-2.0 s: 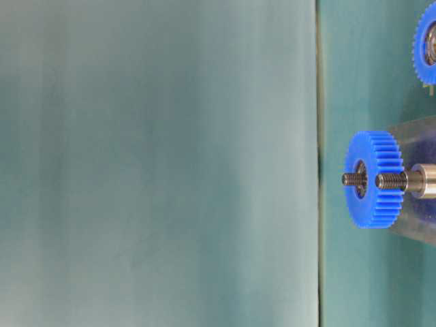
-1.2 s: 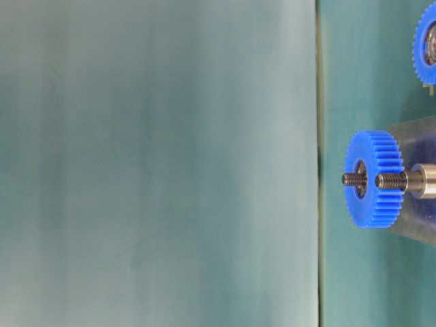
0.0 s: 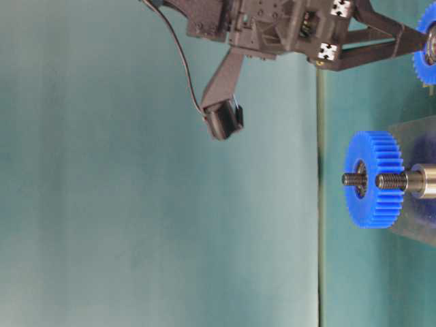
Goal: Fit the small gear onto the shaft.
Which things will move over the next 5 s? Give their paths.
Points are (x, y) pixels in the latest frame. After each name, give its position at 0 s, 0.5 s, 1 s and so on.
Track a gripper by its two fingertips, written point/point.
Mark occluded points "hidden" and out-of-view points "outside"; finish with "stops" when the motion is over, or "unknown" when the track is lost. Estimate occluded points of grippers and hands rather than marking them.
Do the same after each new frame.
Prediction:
small blue gear: (433, 43) (433, 43) (433, 44) (416, 56) (352, 106) (354, 171) (379, 180) (379, 184) (393, 182) stops
robot's right gripper: (426, 49)/(397, 34) outside/(406, 37) outside/(421, 38) (426, 59)/(413, 52) (323, 121)/(318, 112) (344, 181)/(337, 167) (369, 181)/(360, 167) (368, 190)/(358, 175) (371, 191)/(358, 173) (347, 209)/(338, 190) (359, 198)/(359, 197)

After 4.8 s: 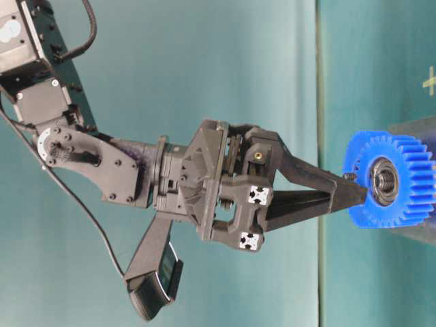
small blue gear: (395, 181) (395, 181) (395, 181) (395, 181) (393, 181) (397, 181) (400, 182) (400, 182) (405, 181) stops
robot's right gripper: (359, 201)/(357, 198) (361, 187)/(360, 187) (363, 156)/(362, 156) (355, 200)/(354, 199) (359, 183)/(358, 182) (399, 127)/(399, 127) (337, 166)/(337, 166) (359, 185)/(359, 184) (376, 125)/(376, 125) (356, 200)/(356, 200) (387, 146)/(387, 146)

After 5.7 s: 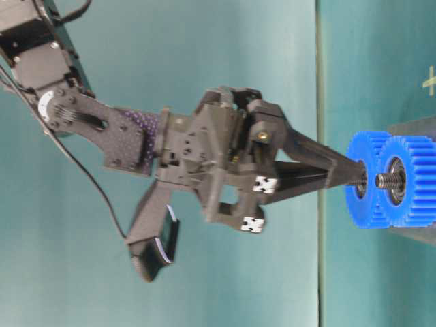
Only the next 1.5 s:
robot's right gripper: (354, 173)/(354, 173) (394, 146)/(394, 146) (303, 131)/(303, 131) (286, 95)/(286, 95)

